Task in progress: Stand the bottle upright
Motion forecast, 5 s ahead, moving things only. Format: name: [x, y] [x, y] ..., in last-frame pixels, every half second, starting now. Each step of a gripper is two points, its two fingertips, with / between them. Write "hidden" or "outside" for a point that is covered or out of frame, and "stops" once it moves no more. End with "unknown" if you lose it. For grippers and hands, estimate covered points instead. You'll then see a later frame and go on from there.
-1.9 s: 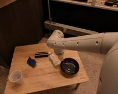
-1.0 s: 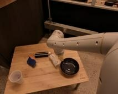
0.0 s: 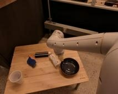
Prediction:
robot's right gripper: [61, 52]/[62, 61] [61, 52]/[62, 61] [61, 52]/[62, 61] [64, 50]/[63, 59] [70, 45]/[66, 53] [66, 43]/[62, 51] [60, 40]/[56, 47] [55, 41]/[51, 48] [53, 44]/[48, 50] [52, 47]/[47, 53] [53, 48]/[48, 54]

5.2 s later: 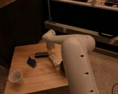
white plastic bottle: [55, 60] [54, 60] [54, 60] [55, 61] [56, 61] [57, 62] stops
robot's right gripper: [53, 49]/[48, 55] [53, 49]/[48, 55] [50, 49]/[46, 54] [52, 50]/[46, 56] [57, 52]/[51, 57] [57, 51]/[51, 56] [57, 51]/[50, 56] [60, 51]/[52, 54] [61, 51]/[53, 53] [60, 51]/[52, 54] [59, 52]/[51, 55]

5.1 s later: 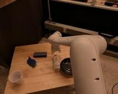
white plastic bottle: [57, 62] [57, 62] [57, 62] [57, 62] [57, 62] [57, 62] [57, 62] [56, 62] [56, 62] [56, 60] [55, 59]
robot's right gripper: [59, 52]/[51, 55] [60, 52]/[52, 54] [59, 52]/[51, 53] [57, 52]/[49, 54] [58, 53]/[50, 55] [58, 54]/[50, 56] [58, 54]/[50, 56] [56, 55]/[51, 56] [56, 55]/[51, 56] [56, 52]/[51, 53] [55, 50]/[49, 51]

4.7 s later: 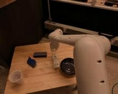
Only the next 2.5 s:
white plastic bottle: [55, 59] [55, 58] [54, 57] [53, 56] [54, 57] [54, 57]
robot's right gripper: [55, 50]/[50, 52] [54, 49]/[49, 50] [54, 47]/[48, 48] [54, 46]/[48, 47] [55, 46]/[49, 48] [55, 47]/[50, 49]

